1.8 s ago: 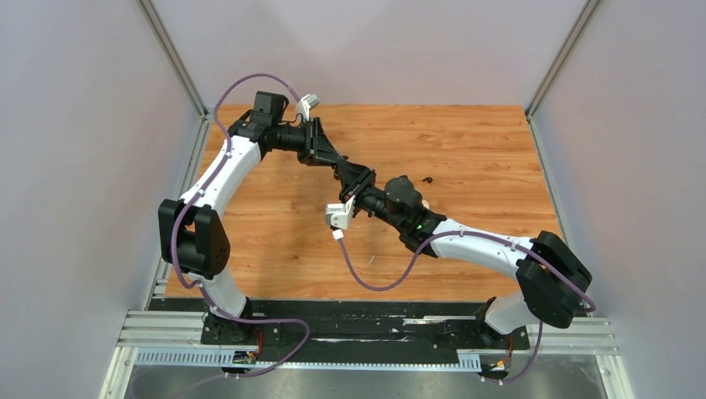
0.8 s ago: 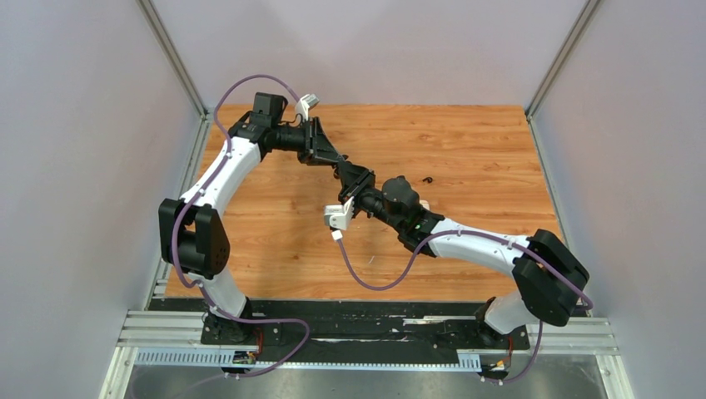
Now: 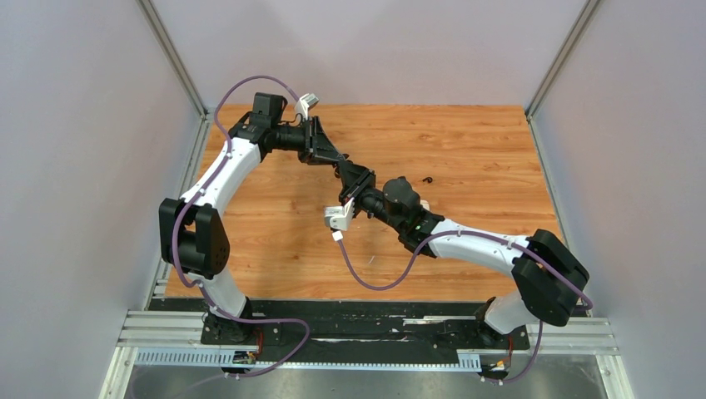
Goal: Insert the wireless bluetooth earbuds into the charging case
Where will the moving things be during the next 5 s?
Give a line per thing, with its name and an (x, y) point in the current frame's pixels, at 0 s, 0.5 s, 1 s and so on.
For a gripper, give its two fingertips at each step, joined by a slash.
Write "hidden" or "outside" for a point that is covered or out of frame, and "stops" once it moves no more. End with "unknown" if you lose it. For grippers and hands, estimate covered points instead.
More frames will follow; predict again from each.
black charging case: (341, 165) (341, 165) (340, 167) (339, 169) (330, 173) (316, 173) (283, 178) (257, 183) (250, 188) (251, 194) (253, 197)
robot's left gripper: (343, 161)/(345, 159) (342, 162)/(345, 159) (342, 162)/(345, 160) (341, 163)/(344, 161) (342, 164)/(345, 161) (331, 167)/(334, 166) (274, 169)/(278, 168) (253, 178)/(257, 177) (243, 180)/(248, 179) (248, 189)/(252, 188) (249, 192)/(253, 191)
robot's right gripper: (340, 168)/(340, 164) (340, 169)/(340, 165) (341, 171)/(340, 166) (338, 173)/(337, 160) (339, 191)/(339, 166) (358, 188)/(366, 162) (337, 216)/(338, 204) (311, 258)/(305, 248) (301, 260)/(292, 249) (291, 265)/(283, 255) (286, 268)/(278, 257)

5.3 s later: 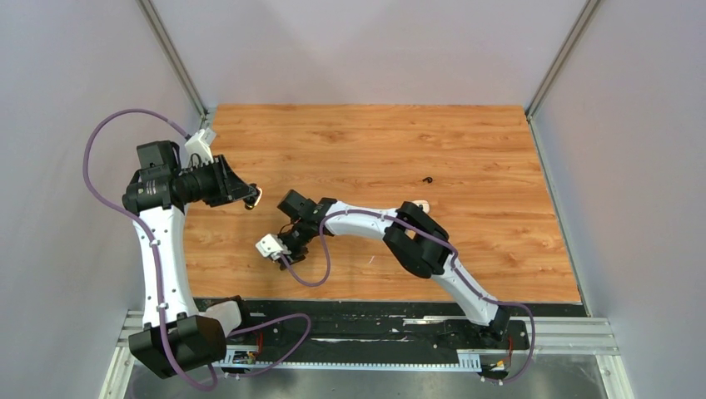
black charging case: (253, 197) (254, 195) (254, 192) (254, 195) (254, 195) (254, 195) (255, 197) (255, 198) (268, 199) (318, 196) (328, 197)
black earbud: (282, 263) hidden (364, 242) (362, 244) (362, 244) (362, 244) (362, 244) (362, 244) (360, 239) (347, 226) hidden
robot's left gripper: (249, 192)/(253, 190) (250, 189)/(255, 188) (251, 186)/(255, 184) (251, 189)/(255, 188) (251, 189)/(255, 188) (251, 190)/(255, 188) (252, 192)/(256, 190) (252, 193)/(256, 191) (266, 195)/(270, 195) (319, 192)/(322, 193) (329, 193)/(331, 192)
robot's right gripper: (283, 269)/(276, 262) (312, 252)/(312, 250) (351, 245)/(358, 237) (388, 235)/(387, 223) (374, 240)/(369, 230) (366, 247)/(361, 240) (365, 248)/(361, 242) (363, 249)/(361, 246) (362, 243)/(361, 240) (350, 226)/(349, 225) (336, 205)/(336, 205)

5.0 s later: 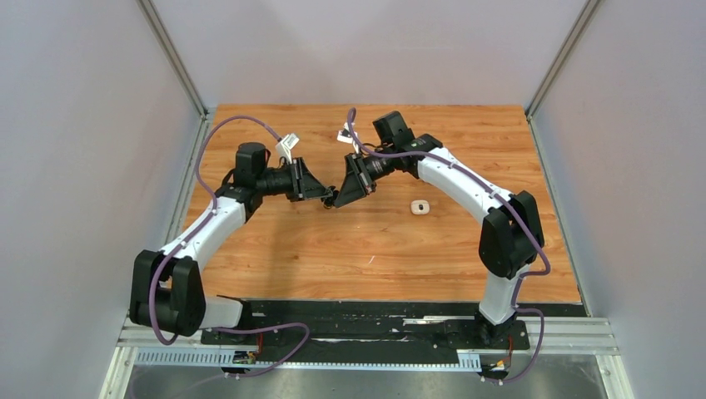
black charging case: (329, 197) (333, 199) (333, 199) (333, 199) (334, 199) (334, 199) (334, 199) (336, 197) (337, 198) (339, 201) (341, 205)
robot's right gripper: (336, 205)/(336, 204) (332, 202)/(333, 201) (330, 205)/(331, 204) (331, 205)/(332, 204) (333, 206)/(334, 205) (333, 206)/(334, 204) (334, 206)/(335, 204) (336, 204)/(338, 202) (337, 200)/(340, 197) (338, 194)/(343, 190) (344, 188)/(348, 180)

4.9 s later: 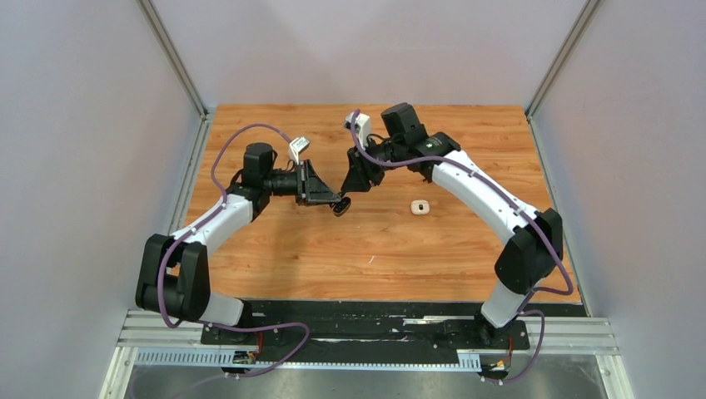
black charging case: (341, 205) hidden hidden hidden hidden hidden hidden hidden (339, 220) stops
robot's left gripper: (339, 200)/(340, 198) (340, 200)/(341, 198) (340, 200)/(341, 199) (339, 199)/(341, 198) (340, 199)/(341, 197) (343, 203)/(344, 201) (345, 209)/(346, 208) (344, 212)/(346, 211) (338, 215)/(340, 216) stops
robot's right gripper: (342, 189)/(347, 183) (330, 226)/(335, 201) (336, 212)/(343, 186) (338, 210)/(345, 184) (338, 209)/(345, 183) (341, 211)/(342, 184) (347, 211)/(347, 184) (385, 174)/(396, 158) (436, 188)/(444, 179) (434, 188)/(434, 176) (434, 184)/(433, 174)

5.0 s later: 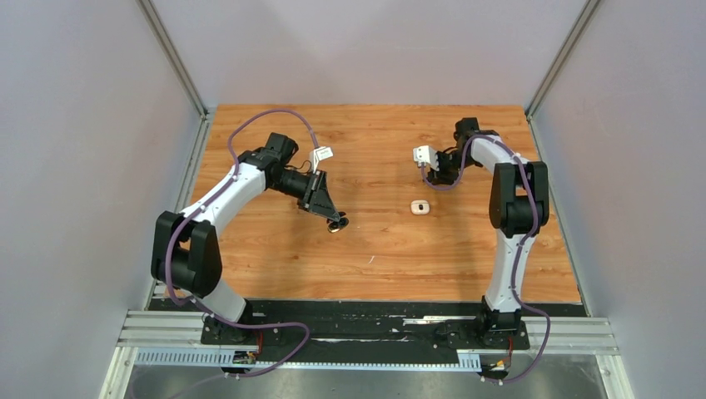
black charging case: (338, 223) (339, 222) (339, 222) (339, 220) (346, 217) (353, 215) (355, 215) (348, 209) (341, 202) (334, 197) (328, 194)
black earbud: (427, 180) (427, 180) (427, 180) (426, 181) (405, 196) (390, 209) (392, 217) (394, 221) (396, 225) stops
robot's left gripper: (338, 218)/(340, 218) (339, 217)/(341, 217) (339, 217)/(341, 217) (339, 216)/(341, 216) (339, 211)/(342, 211) (356, 212)/(359, 214) (355, 215)/(358, 218) (342, 214)/(345, 217) (337, 209)/(340, 212) (335, 193)/(338, 195) (327, 190)/(330, 192)
robot's right gripper: (434, 184)/(433, 174) (433, 185)/(431, 176) (428, 186)/(427, 179) (429, 185)/(429, 182) (422, 196)/(423, 195) (389, 207)/(391, 207) (399, 226)/(401, 226) (396, 242)/(398, 243) (394, 220)/(403, 220) (412, 197)/(418, 191) (392, 215)/(406, 212)

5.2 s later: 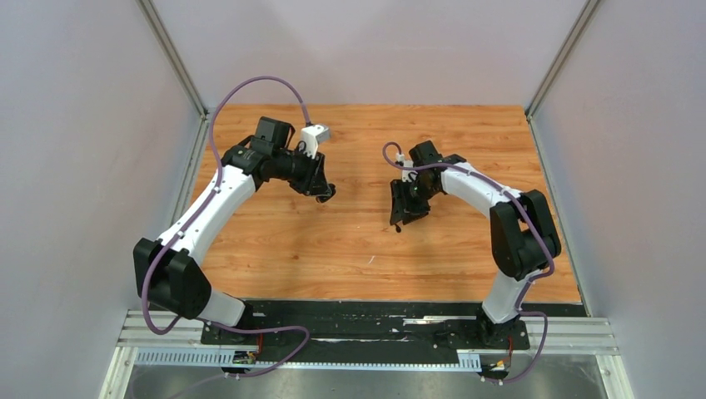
black charging case: (325, 193) (324, 192) (320, 189) (317, 187) (313, 185) (311, 183) (306, 184) stops
robot's left gripper: (325, 189)/(329, 191) (324, 188)/(328, 190) (320, 186)/(324, 187) (313, 182)/(317, 184) (313, 181)/(317, 184) (310, 179)/(315, 181) (306, 180)/(310, 182) stops
robot's right gripper: (391, 223)/(402, 222) (393, 229)/(401, 230) (396, 227)/(397, 227) (399, 230)/(398, 229) (397, 226)/(392, 214) (418, 166)/(431, 153) (411, 234)/(414, 220) (402, 228)/(403, 217) (400, 232)/(400, 223) (398, 229)/(397, 219) (396, 230)/(394, 222)

